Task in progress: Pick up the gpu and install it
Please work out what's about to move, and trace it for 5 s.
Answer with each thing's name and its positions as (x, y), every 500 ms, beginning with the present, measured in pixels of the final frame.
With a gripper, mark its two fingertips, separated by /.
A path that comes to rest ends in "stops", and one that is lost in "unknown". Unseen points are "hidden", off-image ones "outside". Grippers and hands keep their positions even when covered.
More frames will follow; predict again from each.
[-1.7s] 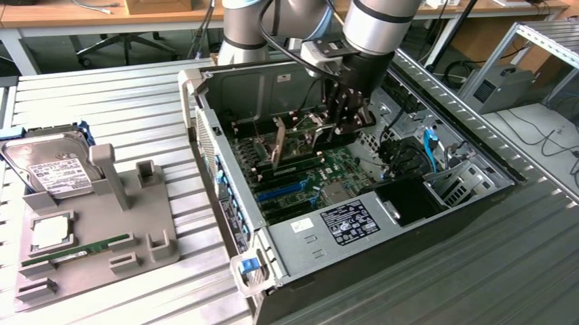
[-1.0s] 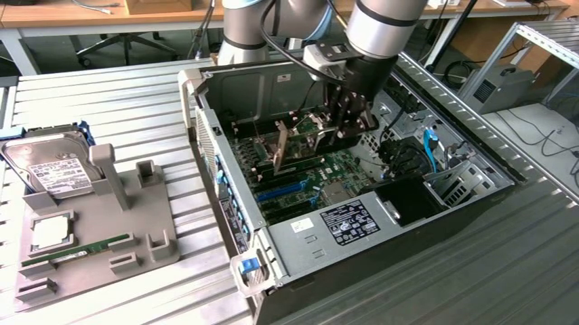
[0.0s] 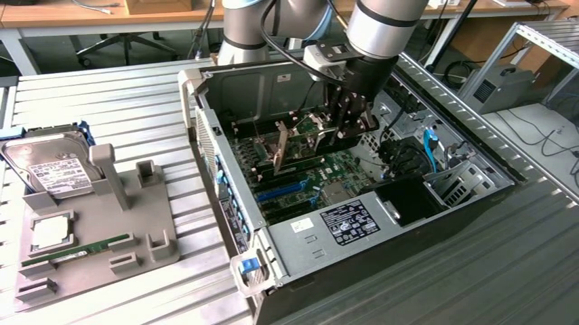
graphics card: (318, 144) (316, 144) (314, 145) (310, 145) (307, 146) (305, 146) (306, 148) stops
gripper: (331, 131)/(336, 139) (331, 132)/(335, 139) (328, 132)/(332, 140) (324, 133)/(328, 141) (321, 134)/(325, 142) (320, 134)/(324, 142) (320, 135)/(324, 143) stops

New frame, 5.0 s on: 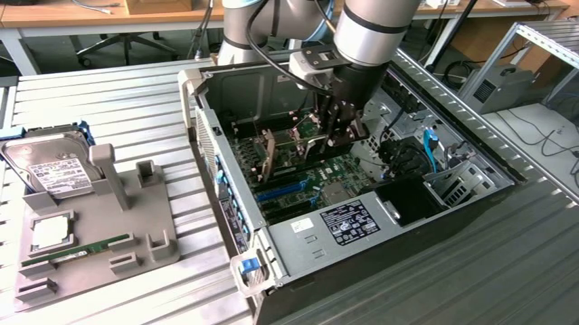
graphics card: (307, 151) (305, 151) (305, 151) (304, 152) (302, 154) (301, 155) (300, 157) (299, 159) (298, 161) stops
gripper: (322, 139)/(327, 147) (321, 139)/(325, 147) (320, 140)/(324, 147) (319, 140)/(323, 148) (317, 142)/(321, 149) (316, 143)/(320, 151) (315, 145)/(319, 153) (314, 147)/(318, 155) (312, 149)/(316, 157) stops

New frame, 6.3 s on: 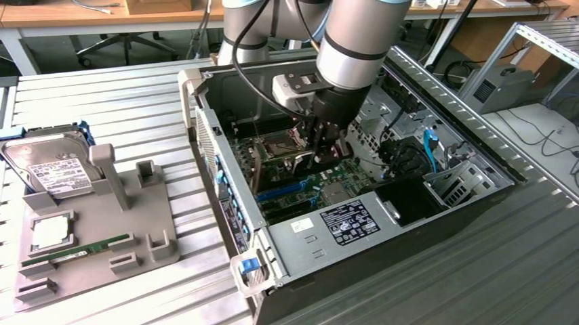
graphics card: (295, 165) (294, 166) (292, 168) (290, 169) (289, 170) (287, 171) (285, 173) (282, 175) (280, 177) stops
gripper: (310, 154)/(314, 162) (310, 155)/(314, 163) (308, 155)/(312, 163) (306, 156)/(310, 164) (305, 158)/(309, 166) (305, 158)/(308, 166) (304, 160)/(308, 168) (297, 164)/(301, 172) stops

